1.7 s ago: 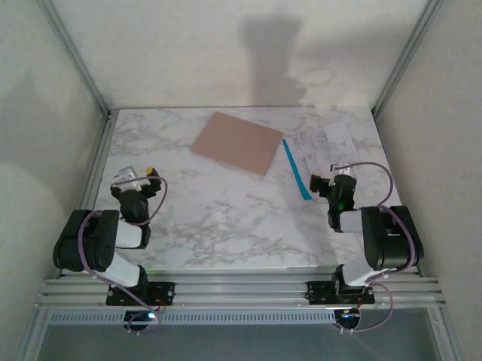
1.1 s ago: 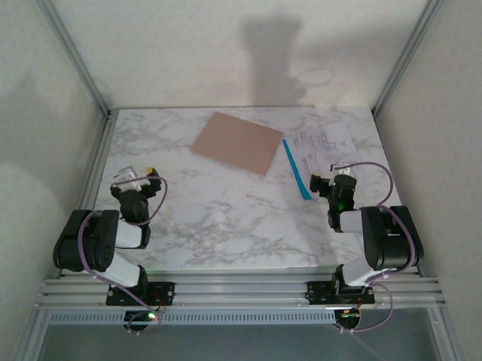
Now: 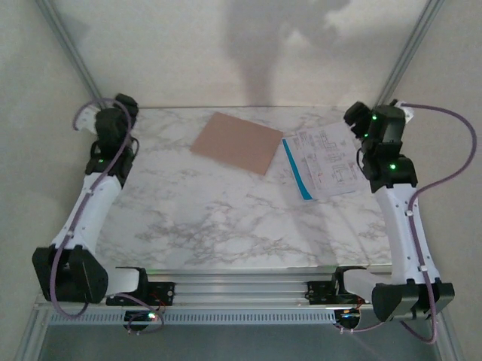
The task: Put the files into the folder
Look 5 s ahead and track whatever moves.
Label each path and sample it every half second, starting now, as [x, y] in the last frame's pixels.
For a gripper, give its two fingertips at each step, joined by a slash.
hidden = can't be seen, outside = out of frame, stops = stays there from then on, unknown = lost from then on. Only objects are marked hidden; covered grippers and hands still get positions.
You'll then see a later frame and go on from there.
brown folder: [238, 142] [237, 143] [236, 145] [234, 150] [227, 168] [221, 183] [221, 183] [221, 183] [226, 183] [238, 182] [250, 181]
robot's left gripper: [112, 126]/[123, 100] [222, 153]/[232, 143] [253, 154]/[259, 149] [246, 168]/[252, 163] [228, 195]/[235, 193] [207, 189]/[223, 184] [171, 181]/[183, 170] [179, 185]/[191, 175] [186, 181]/[197, 172] [217, 170]/[229, 162] [219, 166]/[232, 156]
robot's right gripper: [358, 109]/[377, 128] [304, 148]/[319, 158] [301, 153]/[316, 162] [299, 155]/[314, 165] [296, 167]/[311, 176] [275, 180]/[289, 187] [254, 175]/[265, 181] [252, 177]/[262, 183] [260, 190]/[271, 196] [270, 198]/[281, 205] [279, 192]/[290, 199]

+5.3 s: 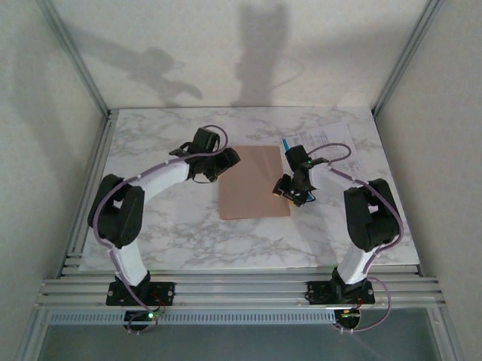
robot's left gripper: [222, 171]/[236, 161] [224, 202]/[237, 189] [232, 221]/[240, 203] [241, 221]/[244, 203] [242, 221]/[244, 207] [243, 215]/[244, 204] [243, 221]/[246, 208] [245, 216]/[246, 206] [245, 213]/[246, 207] [244, 207]/[244, 207] [242, 208]/[242, 208]
robot's right gripper: [278, 195]/[289, 201] [275, 194]/[287, 201] [275, 194]/[287, 201] [276, 194]/[287, 202] [275, 194]/[286, 202] [274, 195]/[285, 203] [274, 196]/[285, 204] [273, 196]/[285, 204] [273, 195]/[285, 204] [273, 189]/[284, 200] [273, 187]/[279, 194]

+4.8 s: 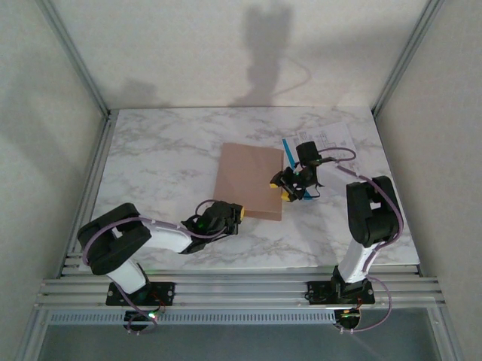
brown folder: [249, 180] [248, 181] [246, 181] [244, 179] [242, 177] [239, 177] [236, 176] [233, 176] [229, 180] [219, 186] [214, 190]
robot's left gripper: [242, 208]/[242, 208] [242, 209]/[242, 209] [240, 208]/[245, 192] [233, 184]/[254, 185] [231, 190]/[251, 201] [237, 186]/[248, 193] [238, 184]/[238, 184] [224, 183]/[224, 183] [209, 182]/[210, 182] [143, 204]/[156, 191] [156, 186]/[164, 175]
robot's right gripper: [272, 187]/[280, 195] [276, 188]/[276, 188] [276, 187]/[276, 187] [270, 174]/[270, 174] [266, 172]/[266, 172] [265, 173]/[265, 173] [273, 152]/[286, 168] [263, 186]/[263, 186] [255, 195]/[255, 195] [261, 196]/[261, 196] [269, 183]/[271, 185]

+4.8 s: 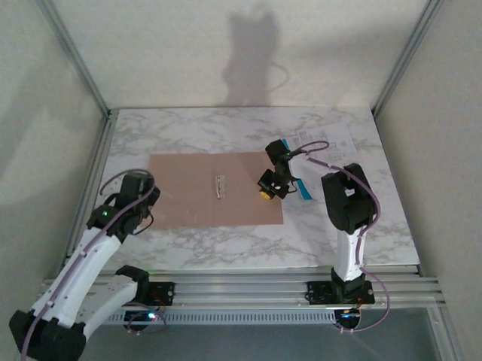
brown folder: [214, 190] [214, 190] [216, 189] [225, 187] [234, 185] [239, 183] [244, 180] [242, 181] [249, 174] [249, 177] [246, 183]
white printed sheet: [331, 159] [331, 159] [331, 159] [331, 160] [329, 163] [327, 165] [326, 166] [324, 167] [318, 171] [308, 175] [297, 180]
white printed sheet: [322, 163] [322, 163] [322, 163] [322, 164] [321, 166] [319, 168] [318, 169] [316, 170] [313, 173] [304, 178] [294, 183]
blue sheet: [318, 163] [318, 163] [318, 163] [318, 163] [318, 165] [317, 166] [317, 167] [316, 167] [313, 169] [305, 174] [294, 180]
robot's left gripper: [139, 205]/[149, 190] [211, 182]/[217, 179] [248, 187]/[251, 186] [258, 181]/[261, 180] [267, 173]/[271, 173] [269, 172]/[276, 170] [235, 171]/[241, 169] [225, 178]/[230, 176] [237, 169]/[242, 167] [240, 173]/[245, 172] [236, 176]/[244, 175]
robot's right gripper: [264, 195]/[265, 195] [298, 175]/[301, 177] [321, 182]/[323, 185] [329, 185]/[331, 187] [327, 191]/[329, 193] [331, 181]/[333, 183] [356, 159]/[358, 162] [354, 162]/[356, 165] [344, 167]/[347, 171] [328, 182]/[331, 186] [322, 190]/[326, 193]

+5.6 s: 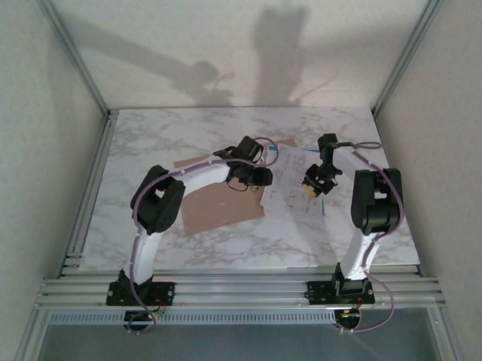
white printed sheet: [297, 180] [297, 180] [297, 179] [297, 179] [284, 177] [261, 174] [246, 173] [238, 175] [230, 176] stops
robot's left gripper: [262, 181]/[270, 181] [258, 197]/[268, 197] [262, 197]/[267, 197] [264, 197]/[264, 197] [263, 190]/[263, 190] [233, 190]/[233, 190] [217, 196]/[217, 196] [206, 199]/[206, 199] stops
robot's right gripper: [307, 190]/[310, 193] [306, 194]/[310, 197] [306, 194]/[310, 197] [306, 193]/[310, 197] [303, 179]/[315, 190] [290, 169]/[302, 178] [265, 170]/[277, 178] [253, 169]/[265, 177] [248, 171]/[259, 178] [242, 171]/[251, 177] [240, 170]/[247, 175]

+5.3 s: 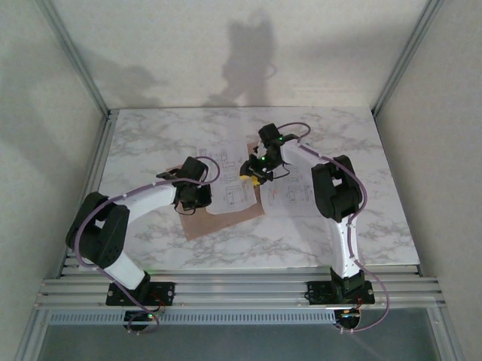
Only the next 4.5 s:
brown folder: [242, 183] [242, 183] [242, 183] [242, 183] [242, 183] [242, 183] [243, 182] [245, 181] [250, 180] [255, 180]
white printed sheet: [226, 178] [225, 178] [244, 159] [242, 151] [235, 149] [229, 159] [227, 163] [230, 165] [240, 162] [246, 160]
white printed sheet: [288, 180] [288, 180] [288, 180] [288, 180] [288, 180] [289, 180] [289, 181] [293, 183] [299, 186] [303, 188]
blue sheet: hidden [290, 176] [290, 176] [290, 176] [290, 176] [290, 176] [291, 176] [294, 178] [300, 182] [304, 184]
robot's left gripper: [206, 201]/[206, 201] [205, 202]/[205, 202] [171, 195]/[177, 190] [171, 199]/[172, 198] [173, 198]/[173, 198] [173, 198]/[174, 197] [175, 196]/[175, 195] [176, 193]/[177, 192] [184, 183]/[185, 183] [189, 178]/[190, 177]
robot's right gripper: [241, 178]/[248, 182] [245, 183]/[245, 183] [255, 165]/[255, 165] [256, 163]/[256, 163] [247, 163]/[247, 163] [242, 173]/[242, 173] [238, 177]/[238, 177] [242, 180]/[242, 180] [252, 172]/[252, 172] [255, 173]/[255, 173]

